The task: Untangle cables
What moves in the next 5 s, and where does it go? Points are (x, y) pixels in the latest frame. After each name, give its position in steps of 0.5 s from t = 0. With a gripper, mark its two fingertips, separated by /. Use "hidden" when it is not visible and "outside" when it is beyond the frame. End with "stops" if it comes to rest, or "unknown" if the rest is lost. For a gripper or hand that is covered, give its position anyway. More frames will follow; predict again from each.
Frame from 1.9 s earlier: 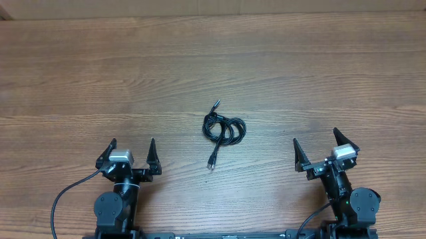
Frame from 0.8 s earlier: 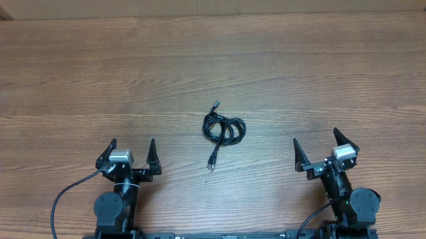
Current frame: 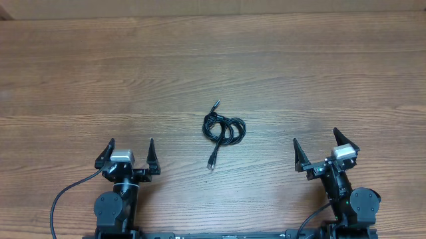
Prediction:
robot's left gripper: (115, 140)/(151, 140) (113, 139)/(150, 139) (117, 138)/(153, 140) (118, 137)/(154, 140) (138, 120)/(172, 125) (207, 112)/(237, 134) (205, 121)/(238, 134) (181, 125)/(214, 125) (187, 130)/(218, 129) (189, 135)/(218, 133) (203, 132)/(204, 131)

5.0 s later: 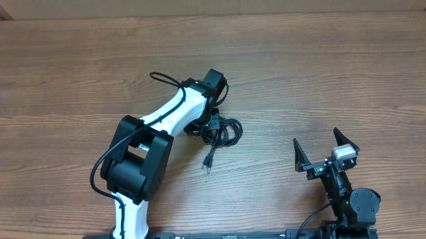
black coiled cable bundle: (221, 132) (221, 124) (215, 123) (213, 134) (214, 153) (225, 152) (232, 137) (237, 117) (247, 114) (257, 110) (256, 113)
robot's left gripper: (203, 132)/(204, 131) (206, 107)/(207, 108) (196, 103)/(196, 104) (197, 114)/(198, 115) (207, 130)/(208, 130) (225, 127)/(226, 128) (232, 122)/(233, 123) (217, 96)/(218, 96) (219, 93)/(220, 93) (228, 94)/(229, 94) (234, 106)/(235, 106)
robot's right gripper: (296, 139)/(332, 129) (296, 139)/(332, 129) (296, 139)/(332, 129) (300, 137)/(337, 128) (291, 145)/(322, 128) (296, 154)/(327, 130) (276, 147)/(292, 121) (275, 156)/(281, 129) stops

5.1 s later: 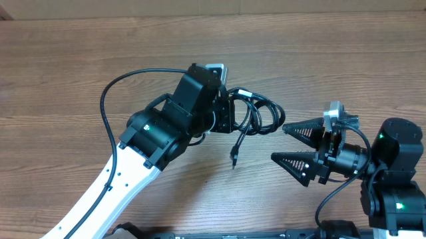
black coiled cable bundle: (254, 115) (253, 117) (261, 126) (264, 125) (259, 116) (258, 107) (262, 103) (267, 105) (272, 107) (275, 105) (275, 99)
robot's left gripper: (231, 108)/(232, 108) (229, 110)/(230, 110) (239, 118)/(240, 118) (244, 116)/(244, 117) (245, 114)/(246, 114) (232, 103)/(233, 103) (242, 104)/(243, 104) (247, 107)/(248, 107) (254, 110)/(255, 110) (252, 106)/(253, 106) (255, 98)/(256, 97)
robot's right gripper: (273, 155)/(283, 128) (273, 155)/(283, 127) (273, 152)/(284, 126) (275, 143)/(291, 122) (275, 143)/(291, 123) (285, 125)/(300, 120) (287, 123)/(301, 119) (288, 123)/(300, 120) (294, 121)/(294, 121) (286, 128)/(286, 128) (281, 138)/(281, 138)

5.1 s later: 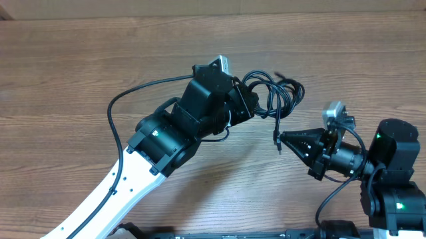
black coiled cable bundle: (276, 98) (272, 102) (269, 106) (276, 110) (273, 115) (265, 120) (269, 133) (278, 140) (285, 152) (278, 159) (272, 153)
robot's left gripper: (255, 98)/(255, 97) (253, 98)/(254, 98) (253, 98)/(254, 98) (264, 96)/(264, 97) (265, 103)/(266, 104) (254, 105)/(255, 106) (259, 118)/(259, 118) (268, 125)/(268, 126) (283, 138)/(283, 139) (275, 153)/(275, 153) (270, 149)/(270, 150)
robot's right gripper: (282, 136)/(282, 136) (287, 123)/(303, 119) (291, 114)/(301, 124) (292, 113)/(296, 128) (290, 113)/(298, 127) (286, 118)/(303, 120) (282, 125)/(302, 118) (287, 122)/(307, 119) (287, 123)/(309, 121) (300, 120)/(327, 125) (301, 119)/(330, 125)

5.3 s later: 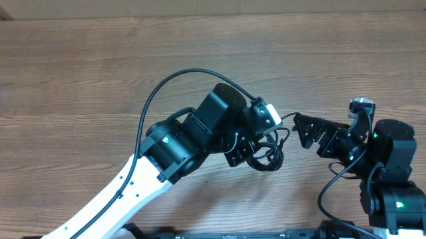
black coiled cable bundle: (268, 149) (263, 134) (272, 115) (276, 113) (278, 115) (280, 116) (284, 113) (282, 113) (279, 115) (277, 118) (275, 121)
robot's left gripper: (260, 136)/(261, 136) (255, 124)/(255, 124) (257, 106)/(258, 106) (266, 107)/(267, 107) (270, 110)/(271, 110) (265, 108)/(277, 116) (228, 105)/(262, 123) (224, 103)/(256, 121) (248, 102)/(268, 136) (259, 112)/(266, 125) (262, 118)/(262, 118)
robot's right gripper: (296, 119)/(324, 123) (288, 123)/(313, 121) (280, 130)/(301, 120) (278, 133)/(295, 120) (283, 129)/(289, 124) (287, 125)/(288, 125) (291, 122)/(291, 122) (289, 123)/(289, 123) (287, 125)/(287, 125) (284, 129)/(284, 129) (283, 130)/(283, 130)

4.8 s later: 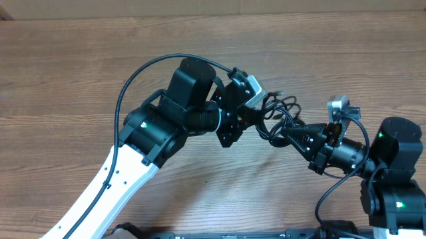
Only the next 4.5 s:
black coiled cable bundle: (276, 120) (272, 123) (252, 110) (262, 118) (269, 130) (270, 125) (270, 118) (266, 118) (259, 106) (264, 111)
robot's left gripper: (262, 118)/(262, 118) (262, 119)/(262, 119) (247, 104)/(247, 104) (257, 114)/(257, 114) (265, 124)/(265, 124) (267, 118)/(266, 118) (268, 113)/(267, 113) (262, 105)/(262, 106) (246, 90)/(246, 90) (252, 95)/(252, 95)
robot's right gripper: (283, 130)/(283, 130) (277, 138)/(288, 123) (276, 138)/(291, 121) (279, 134)/(289, 122) (284, 127)/(285, 127) (280, 132)/(288, 122) (284, 127)/(284, 127) (285, 126)/(285, 126) (284, 127)/(284, 126) (282, 129)/(288, 123)

